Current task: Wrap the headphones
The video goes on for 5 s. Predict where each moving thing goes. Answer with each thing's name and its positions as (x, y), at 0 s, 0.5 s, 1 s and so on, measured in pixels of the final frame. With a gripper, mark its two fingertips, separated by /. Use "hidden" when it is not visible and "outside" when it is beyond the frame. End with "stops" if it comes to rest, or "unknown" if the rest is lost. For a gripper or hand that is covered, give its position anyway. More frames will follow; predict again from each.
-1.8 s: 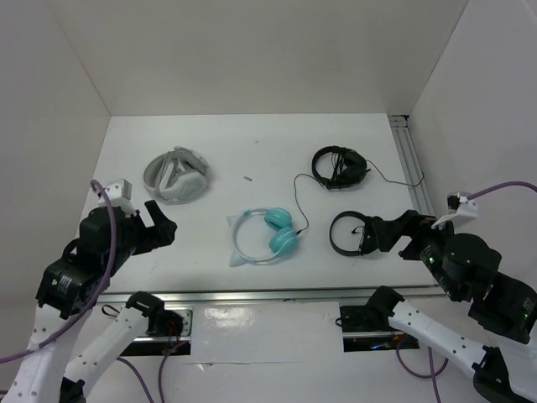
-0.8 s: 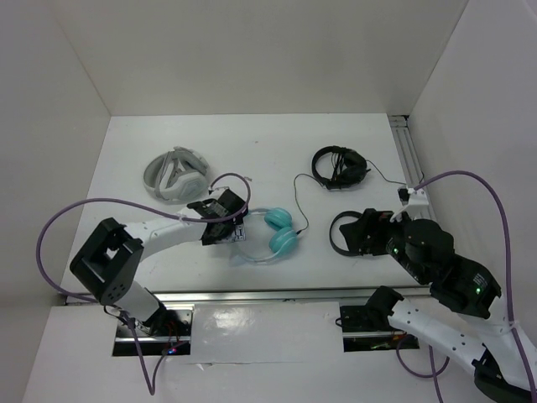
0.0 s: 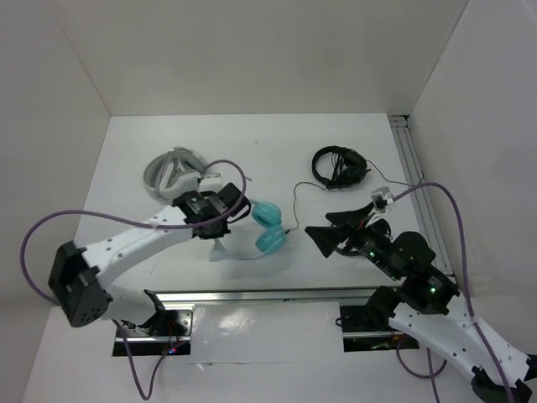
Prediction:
teal cat-ear headphones with black cable: (250, 230) (173, 170) (180, 182) (180, 181) (189, 191) (223, 223) (249, 259) (251, 269) (251, 275) (237, 240) (218, 191)
robot's left gripper: (213, 229)/(213, 229) (124, 180)/(125, 180) (132, 186)/(132, 186) (135, 185)/(135, 185) (137, 187)/(137, 187) (192, 212)/(192, 212) (232, 235)/(233, 235) (227, 236)/(227, 236) (230, 240)/(230, 240) (209, 208)/(209, 208) (171, 186)/(171, 186)
robot's right gripper: (306, 227)/(325, 215) (263, 212)/(282, 192) (258, 207)/(279, 186) (263, 193)/(275, 183) (268, 197)/(268, 197) (277, 207)/(277, 207) (280, 213)/(280, 213) (274, 215)/(274, 215) (250, 223)/(257, 212) (253, 225)/(258, 220) (244, 259)/(244, 259)

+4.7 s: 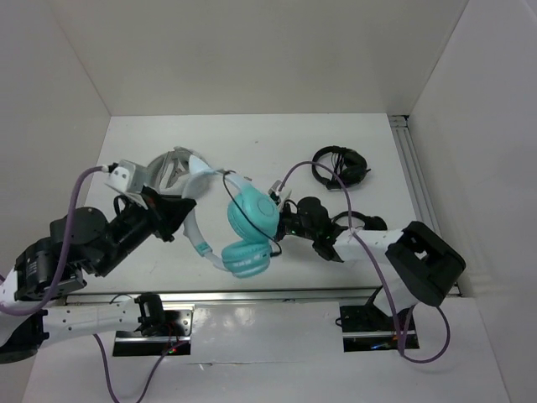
teal cat-ear headphones with black cable: (230, 220) (212, 177) (224, 184) (236, 216) (233, 256) (251, 267) (242, 265) (239, 254) (238, 240) (223, 187) (227, 203)
robot's left gripper: (195, 199)/(196, 199) (169, 183)/(169, 183) (178, 188)/(178, 188) (197, 209)/(197, 209) (202, 239)/(202, 239) (223, 247)/(223, 247) (210, 239)/(210, 239) (206, 227)/(206, 227) (200, 221)/(201, 221) (180, 192)/(180, 192) (188, 206)/(188, 206)
robot's right gripper: (255, 224)/(255, 224) (240, 274)/(240, 274) (241, 286)/(241, 286) (229, 265)/(229, 265) (265, 231)/(265, 231) (297, 181)/(298, 181) (262, 211)/(263, 210) (245, 228)/(248, 225) (252, 233)/(252, 233) (245, 268)/(246, 268) (239, 299)/(240, 297)

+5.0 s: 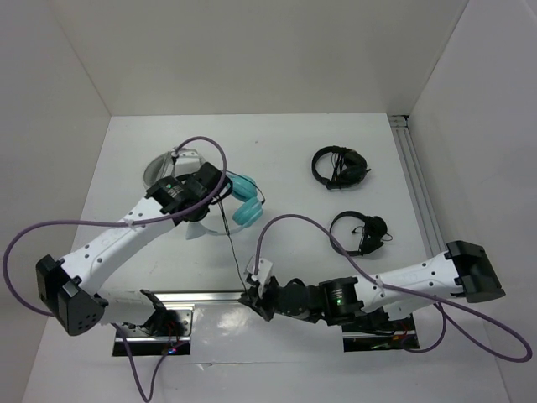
teal cat-ear headphones with black cable: (227, 203) (241, 243) (254, 279) (247, 284) (250, 273) (261, 225) (282, 177) (269, 170) (263, 167) stops
robot's left gripper: (188, 206)/(188, 206) (206, 230)/(206, 230) (229, 257)/(229, 257) (222, 256)/(222, 256) (216, 263)/(216, 264) (232, 215)/(232, 215) (251, 166)/(251, 166) (239, 160)/(239, 160) (232, 167)/(237, 167) (226, 155)/(249, 154) (167, 135)/(198, 132)
robot's right gripper: (239, 299)/(240, 297) (253, 263)/(254, 262) (274, 237)/(275, 236) (277, 235)/(287, 224) (286, 222)/(309, 205) (294, 214)/(327, 205) (293, 220)/(327, 211) (293, 221)/(326, 210) (289, 224)/(322, 212) (289, 225)/(321, 213) (317, 198)/(353, 191)

